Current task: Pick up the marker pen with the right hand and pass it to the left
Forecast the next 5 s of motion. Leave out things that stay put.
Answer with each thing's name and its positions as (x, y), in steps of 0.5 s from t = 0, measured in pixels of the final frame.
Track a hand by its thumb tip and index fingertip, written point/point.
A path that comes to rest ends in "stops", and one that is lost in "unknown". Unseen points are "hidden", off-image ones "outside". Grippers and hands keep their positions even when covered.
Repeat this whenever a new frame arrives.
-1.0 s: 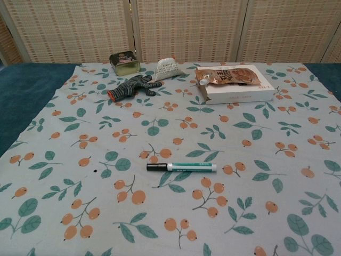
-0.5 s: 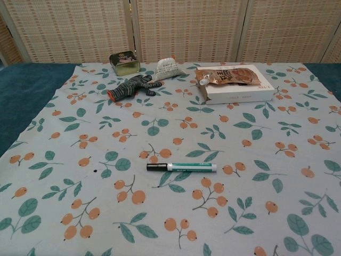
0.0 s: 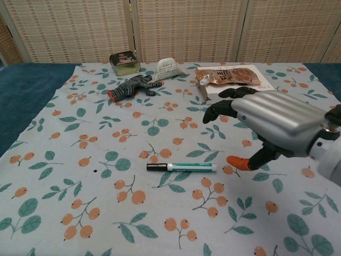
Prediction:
green and white marker pen with black cap: (181, 167) (181, 167) (181, 167) (181, 168) (180, 169) (181, 162) (173, 135) (164, 130) (158, 131) (155, 135) (154, 135)
left robot hand: outside outside outside outside outside outside (29, 135)/(50, 116) (101, 142)/(116, 119) (117, 139)/(127, 122) (120, 137)/(127, 126) (121, 134)/(126, 127)
right robot hand: (228, 159)/(205, 122) (184, 173)/(170, 149) (193, 174)/(185, 158) (191, 174)/(185, 164) (190, 174)/(184, 163) (188, 170)/(184, 158) (183, 143)/(180, 130) (172, 139)/(170, 126) (167, 139)/(165, 127) (163, 143)/(161, 130) (162, 144)/(160, 131)

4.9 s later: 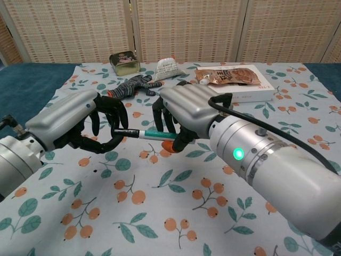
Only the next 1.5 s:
green and white marker pen with black cap: (154, 136) (152, 132) (153, 126) (155, 126)
left robot hand: (121, 135)/(126, 128) (121, 129)/(125, 121) (123, 123)/(126, 114) (118, 117)/(123, 109)
right robot hand: (163, 144)/(160, 131) (159, 142)/(158, 129) (158, 137)/(159, 124) (164, 139)/(164, 125)

